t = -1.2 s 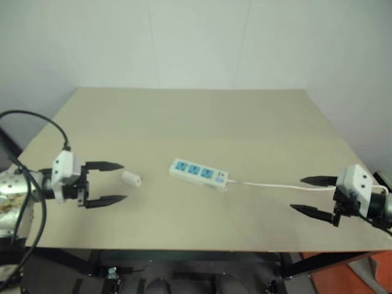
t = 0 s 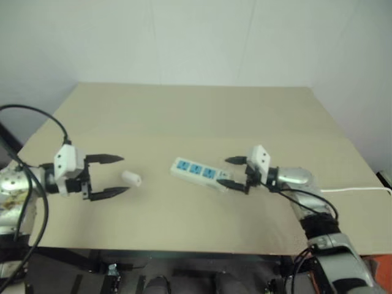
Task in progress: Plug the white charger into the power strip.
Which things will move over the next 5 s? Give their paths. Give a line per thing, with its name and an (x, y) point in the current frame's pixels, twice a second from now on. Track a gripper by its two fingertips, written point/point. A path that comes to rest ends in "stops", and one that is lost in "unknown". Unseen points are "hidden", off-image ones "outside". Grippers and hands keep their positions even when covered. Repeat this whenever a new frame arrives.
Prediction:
white charger: (130, 179) (130, 179) (130, 179) (130, 179) (130, 179) (130, 179) (130, 179) (130, 179) (154, 157) (176, 163) (187, 179)
white power strip with blue sockets: (199, 175) (199, 175) (199, 175) (198, 172) (197, 174) (198, 175) (198, 175) (198, 175) (197, 179) (189, 190) (183, 195)
left gripper: (124, 159)/(130, 187) (126, 163)/(131, 192) (128, 166)/(132, 195) (136, 157)/(136, 185) (145, 155)/(137, 179) (138, 171)/(128, 191) (136, 172)/(126, 191) (136, 175)/(130, 189) (161, 154)/(157, 164) (184, 156)/(183, 165) (194, 169)/(194, 178)
right gripper: (224, 160)/(216, 181) (221, 166)/(213, 184) (221, 173)/(212, 189) (221, 174)/(213, 188) (220, 174)/(213, 190) (221, 175)/(214, 190) (221, 175)/(213, 190) (221, 175)/(213, 190) (221, 177)/(215, 194) (215, 182)/(210, 203) (210, 184)/(206, 207)

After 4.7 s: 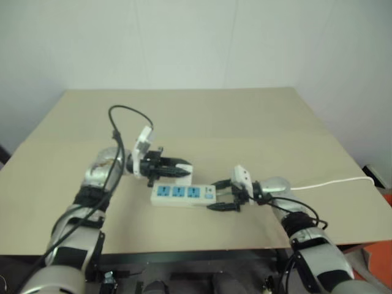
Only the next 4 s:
white charger: (184, 175) (189, 183) (193, 187) (193, 185) (192, 189) (192, 191) (192, 193) (192, 194) (196, 194)
left gripper: (192, 164)/(191, 173) (196, 172)/(195, 181) (200, 177)/(199, 185) (200, 175)/(200, 184) (200, 179)/(200, 189) (199, 183)/(199, 193) (198, 184)/(198, 194) (189, 182)/(188, 203) (164, 177)/(160, 204)
right gripper: (211, 184)/(206, 207) (209, 184)/(205, 207) (209, 185)/(205, 208) (210, 185)/(206, 208) (209, 185)/(205, 208) (209, 186)/(204, 208) (209, 187)/(204, 209) (209, 188)/(204, 210) (217, 189)/(215, 212)

